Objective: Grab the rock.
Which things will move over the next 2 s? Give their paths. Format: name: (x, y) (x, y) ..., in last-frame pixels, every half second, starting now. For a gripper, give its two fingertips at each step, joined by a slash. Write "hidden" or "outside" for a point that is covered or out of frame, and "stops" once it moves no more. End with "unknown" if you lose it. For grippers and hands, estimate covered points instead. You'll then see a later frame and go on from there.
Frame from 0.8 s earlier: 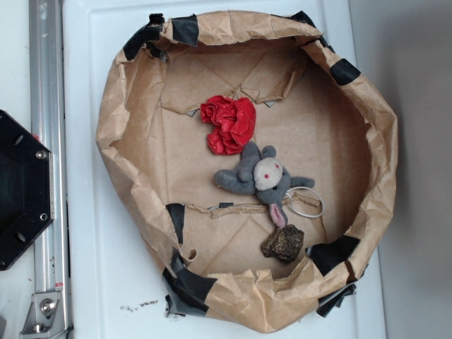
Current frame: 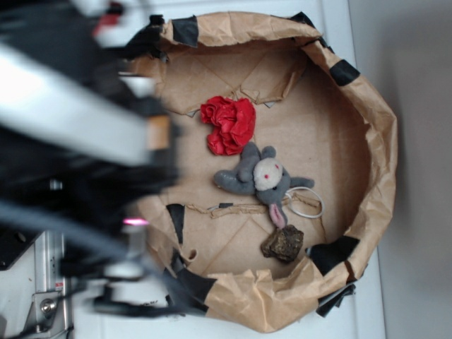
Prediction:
robot's right gripper: (130, 121)/(125, 227) (298, 114)/(283, 194) (300, 171)/(260, 226) (293, 211)/(251, 259) (297, 228)/(267, 268)

